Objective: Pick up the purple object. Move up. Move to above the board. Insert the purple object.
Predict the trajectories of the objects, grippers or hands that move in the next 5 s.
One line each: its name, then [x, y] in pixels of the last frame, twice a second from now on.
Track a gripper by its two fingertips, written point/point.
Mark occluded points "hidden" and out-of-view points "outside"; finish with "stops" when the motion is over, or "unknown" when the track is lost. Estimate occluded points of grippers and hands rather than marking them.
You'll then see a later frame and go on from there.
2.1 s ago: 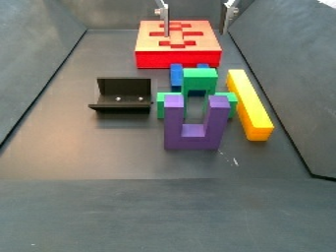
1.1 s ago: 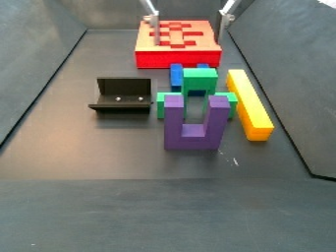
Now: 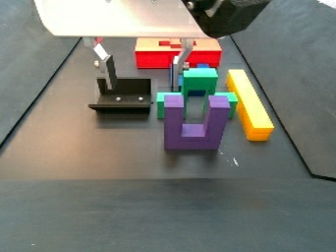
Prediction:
purple U-shaped block: [196, 122] [196, 122] [196, 122] [196, 122] [196, 122] [197, 122] [199, 122] [202, 122] [203, 112] [213, 72] [221, 31]
gripper: [113, 84]/[171, 87] [125, 85]/[180, 86] [142, 90]/[195, 89] [139, 104]/[190, 103] [146, 114]/[195, 113] [160, 113]/[182, 113] [164, 116]/[186, 115] [167, 115]/[189, 115] [168, 113]/[190, 112] [166, 74]/[192, 74] outside

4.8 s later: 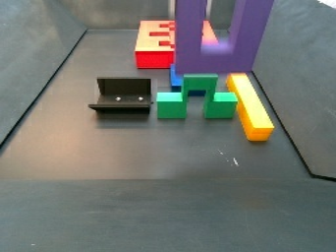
purple U-shaped block: [221, 31] hidden hidden hidden hidden hidden hidden [174, 1] [175, 2] [176, 5] [177, 7]
gripper: [170, 13]/[202, 14] outside outside outside outside outside outside outside outside outside outside

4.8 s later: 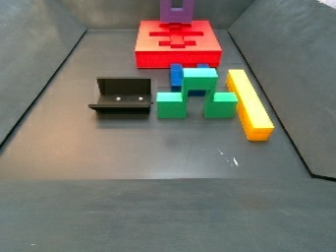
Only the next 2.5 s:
purple U-shaped block: [177, 6] [177, 8] [177, 10] [177, 14] [176, 19] [175, 22]
gripper: outside outside [158, 1]/[170, 1] [158, 5]/[169, 5] [157, 16]/[168, 16] [157, 16]/[168, 16]

